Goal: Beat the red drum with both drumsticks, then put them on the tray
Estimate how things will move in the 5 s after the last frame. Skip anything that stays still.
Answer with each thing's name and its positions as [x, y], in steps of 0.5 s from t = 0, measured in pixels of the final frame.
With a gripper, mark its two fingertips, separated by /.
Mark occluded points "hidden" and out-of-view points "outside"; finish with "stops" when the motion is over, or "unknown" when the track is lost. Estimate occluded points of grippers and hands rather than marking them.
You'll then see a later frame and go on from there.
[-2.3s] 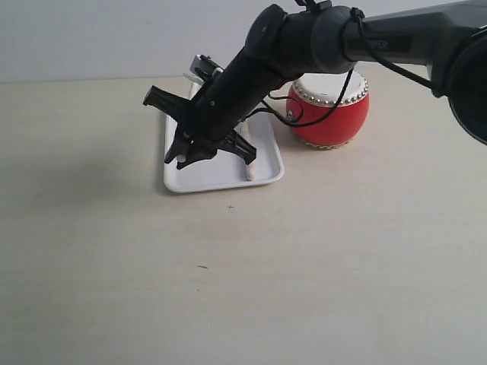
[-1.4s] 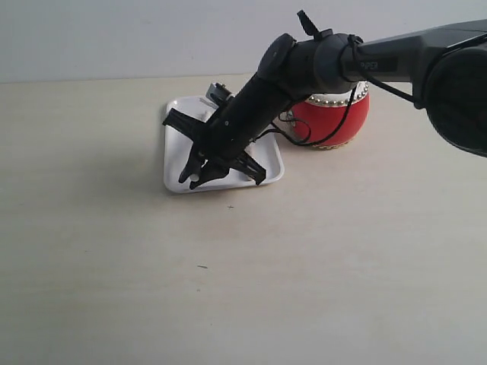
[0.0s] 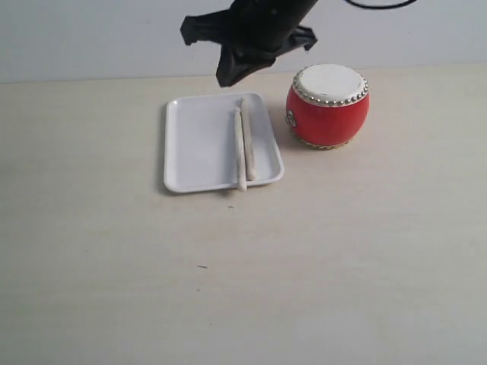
robot's left gripper: outside outside outside [8, 0]/[9, 0] [1, 3]/[2, 4] outside outside outside outside outside outside
robot's right gripper: [221, 82]/[223, 82] [312, 8]/[312, 8] outside outside stops

